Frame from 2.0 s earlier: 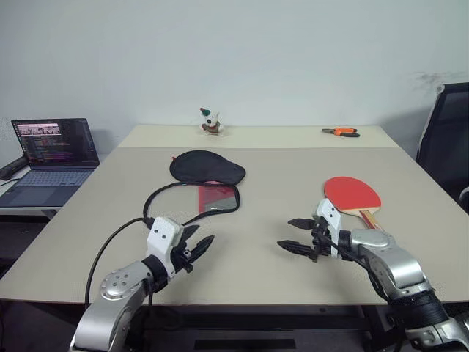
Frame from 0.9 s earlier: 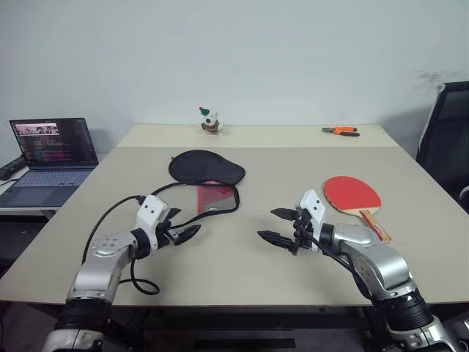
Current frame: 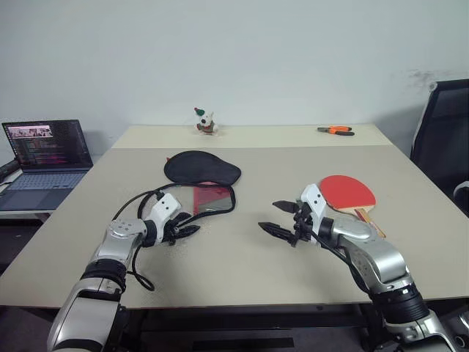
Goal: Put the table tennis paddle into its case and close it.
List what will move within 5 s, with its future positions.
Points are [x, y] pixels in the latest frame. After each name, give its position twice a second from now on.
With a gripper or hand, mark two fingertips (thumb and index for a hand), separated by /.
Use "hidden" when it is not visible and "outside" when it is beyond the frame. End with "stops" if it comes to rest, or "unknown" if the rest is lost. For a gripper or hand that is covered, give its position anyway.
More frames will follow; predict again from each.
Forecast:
red and black paddle case: [192, 186] [191, 188] [248, 224] [248, 221] [248, 219] [248, 219] [248, 219] [237, 222] [243, 209] [251, 194] [260, 196]
green plush zipper charm: hidden hidden [216, 193] [216, 191] [216, 191] [216, 191] [216, 191] [215, 191] [216, 188] [219, 186] [228, 182]
left gripper: [191, 215]/[200, 227] [192, 220]/[194, 222] [225, 261]/[226, 265] [219, 251]/[220, 262] [207, 232]/[215, 252] [196, 209]/[213, 229] [196, 208]/[213, 227] [193, 204]/[213, 222] [191, 193]/[211, 210] [189, 182]/[209, 197] [193, 178]/[212, 193]
right gripper: [272, 203]/[258, 223] [276, 199]/[262, 217] [289, 198]/[275, 216] [288, 194]/[273, 211] [290, 190]/[275, 207] [297, 183]/[284, 199] [284, 200]/[281, 208] [271, 199]/[271, 203] [280, 188]/[280, 192] [293, 177]/[292, 180] [305, 192]/[303, 196]

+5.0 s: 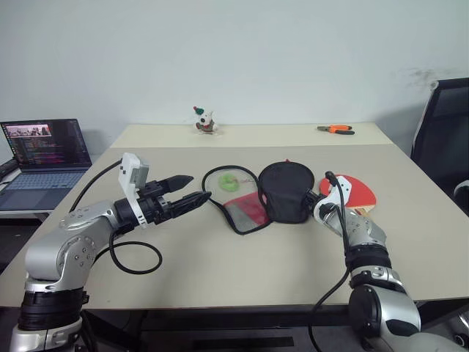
red table tennis paddle: [353, 200] [353, 200] [353, 200] [353, 200] [353, 200] [346, 194] [321, 170] [301, 175] [295, 179] [289, 184] [289, 185]
left gripper: [193, 177]/[212, 193] [196, 180]/[213, 196] [202, 184]/[216, 205] [219, 185]/[229, 213] [225, 189]/[233, 217] [230, 199]/[234, 231] [225, 203]/[231, 236] [219, 201]/[226, 232] [216, 202]/[224, 232] [212, 202]/[222, 232] [195, 199]/[210, 222]
right gripper: [306, 194]/[304, 197] [304, 199]/[302, 203] [316, 187]/[304, 195] [363, 186]/[345, 207] [362, 199]/[351, 217] [350, 206]/[346, 210] [323, 187]/[319, 190] [304, 190]/[301, 194] [297, 191]/[292, 195] [289, 193]/[283, 196] [296, 162]/[273, 179]

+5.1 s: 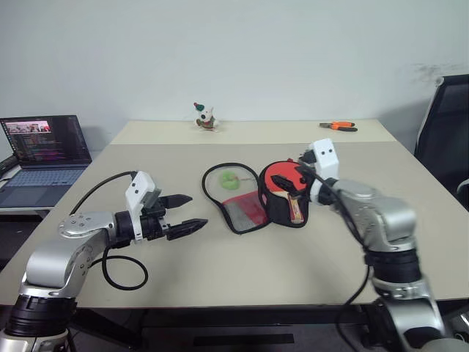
red table tennis paddle: [289, 185] [289, 185] [289, 185] [293, 185] [295, 185] [287, 184] [287, 184] [285, 184] [276, 187] [267, 201] [268, 224]
red and black paddle case: [259, 197] [259, 197] [259, 197] [266, 192] [289, 186] [286, 192] [286, 192] [283, 192] [274, 194] [266, 209] [268, 234]
green plush zipper charm: [229, 180] [229, 180] [229, 180] [235, 180] [237, 180] [230, 180] [230, 180] [228, 180] [224, 181] [223, 186] [227, 197]
left gripper: [193, 198]/[208, 221] [185, 213]/[188, 215] [200, 205]/[202, 208] [219, 190]/[221, 192] [281, 158]/[283, 161] [264, 157]/[265, 159] [235, 168]/[237, 170] [220, 172]/[221, 174] [218, 180]/[219, 182] [215, 201]/[217, 204] [223, 228]/[224, 231]
right gripper: [298, 158]/[271, 177] [300, 177]/[287, 198] [304, 176]/[289, 196] [309, 176]/[293, 195] [322, 175]/[304, 193] [331, 179]/[311, 191] [315, 186]/[300, 195] [299, 195]/[292, 201] [283, 202]/[281, 205] [274, 216]/[273, 220] [279, 241]/[278, 245]

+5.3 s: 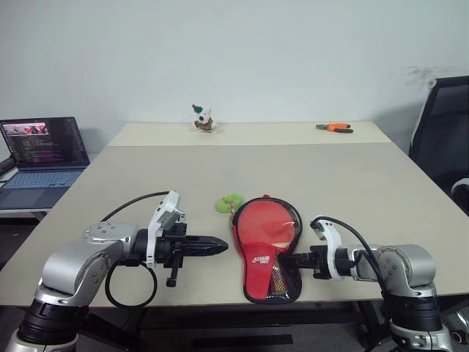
red table tennis paddle: [268, 238] [268, 238] [268, 238] [268, 238] [268, 238] [268, 238] [268, 238] [268, 238] [272, 240] [274, 243] [277, 245]
red and black paddle case: [268, 249] [268, 249] [268, 249] [268, 249] [268, 249] [268, 249] [268, 249] [268, 249] [272, 251] [274, 254] [277, 256]
green plush zipper charm: [229, 203] [231, 203] [232, 203] [233, 202] [233, 202] [233, 202] [232, 202] [231, 193] [245, 182] [267, 183] [290, 193]
white computer mouse: hidden hidden hidden hidden hidden hidden hidden hidden [2, 138] [16, 146] [30, 165]
left gripper: [227, 244]/[228, 247] [223, 236]/[224, 239] [217, 225]/[219, 228] [216, 211]/[218, 214] [225, 199]/[229, 202] [228, 205]/[233, 208] [228, 207]/[231, 209] [228, 196]/[230, 199] [243, 183]/[245, 186] [264, 183]/[267, 186] [287, 194]/[289, 197]
right gripper: [282, 257]/[281, 260] [281, 247]/[276, 255] [279, 234]/[268, 248] [280, 225]/[264, 241] [278, 222]/[262, 238] [279, 223]/[262, 238] [275, 225]/[257, 241] [274, 226]/[257, 243] [278, 233]/[261, 252] [278, 239]/[262, 260] [280, 242]/[264, 263]
human hand: outside outside outside outside outside outside outside outside outside [24, 141]/[38, 144] [32, 161]/[52, 160]

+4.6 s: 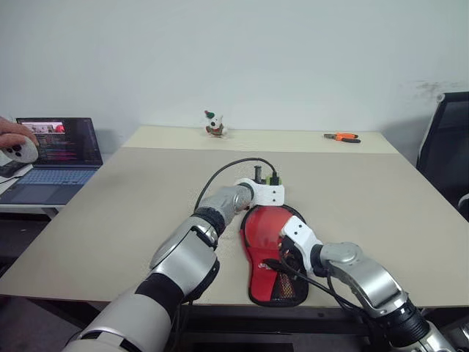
red table tennis paddle: [275, 243] [278, 245] [277, 245] [273, 245] [262, 244] [270, 242] stops
red and black paddle case: [275, 254] [278, 256] [277, 256] [273, 256] [262, 254] [270, 254] [270, 254] [271, 254] stops
green plush zipper charm: [272, 183] [295, 196] [308, 199] hidden [273, 202] [282, 199] [279, 197] [281, 195] [282, 192] [284, 191] [289, 191]
white computer mouse: [20, 148] [33, 169] [26, 176] [6, 174] hidden hidden hidden hidden hidden hidden hidden
left gripper: [269, 184]/[271, 187] [292, 197]/[294, 199] [305, 200]/[307, 203] [296, 192]/[301, 199] [236, 134]/[251, 154] [243, 188]/[255, 209] [256, 215]/[267, 236] [256, 222]/[267, 242] [257, 223]/[268, 244] [262, 221]/[271, 243] [268, 217]/[278, 238]
right gripper: [278, 241]/[262, 261] [281, 243]/[265, 263] [279, 243]/[263, 263] [275, 243]/[259, 263] [263, 243]/[248, 260] [267, 243]/[250, 261] [309, 209]/[292, 226] [296, 193]/[283, 209] [282, 186]/[276, 200] [281, 188]/[278, 193] [294, 192]/[292, 196]
human hand: [24, 141]/[38, 144] [34, 166]/[55, 164] [27, 172]/[50, 169] [12, 163]/[34, 160] outside outside outside outside outside outside outside

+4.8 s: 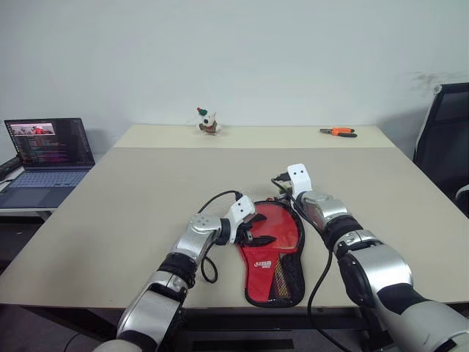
red table tennis paddle: [273, 242] [276, 242] [281, 244] [288, 246] [286, 247] [282, 246] [278, 245] [273, 244] [270, 243] stops
red and black paddle case: [273, 254] [276, 254] [280, 255] [287, 258] [285, 259] [281, 259] [278, 257] [274, 256] [271, 255] stops
green plush zipper charm: [289, 191] hidden hidden [336, 272] [328, 280] [322, 285] [319, 282] [317, 278] [315, 273] [314, 269] [314, 267]
left gripper: [267, 218]/[276, 239] [271, 216]/[281, 238] [276, 218]/[286, 239] [284, 220]/[293, 241] [280, 219]/[290, 240] [276, 219]/[287, 239] [260, 225]/[270, 247] [244, 231]/[253, 255] [245, 227]/[254, 251] [249, 220]/[257, 243] [262, 220]/[269, 242]
right gripper: [284, 188]/[282, 193] [308, 198]/[306, 202] [320, 233]/[317, 238] [331, 275]/[327, 282] [321, 270]/[316, 283] [317, 247]/[306, 262] [306, 231]/[298, 240] [295, 214]/[291, 218] [299, 205]/[290, 211] [302, 195]/[287, 203] [318, 230]/[308, 253]

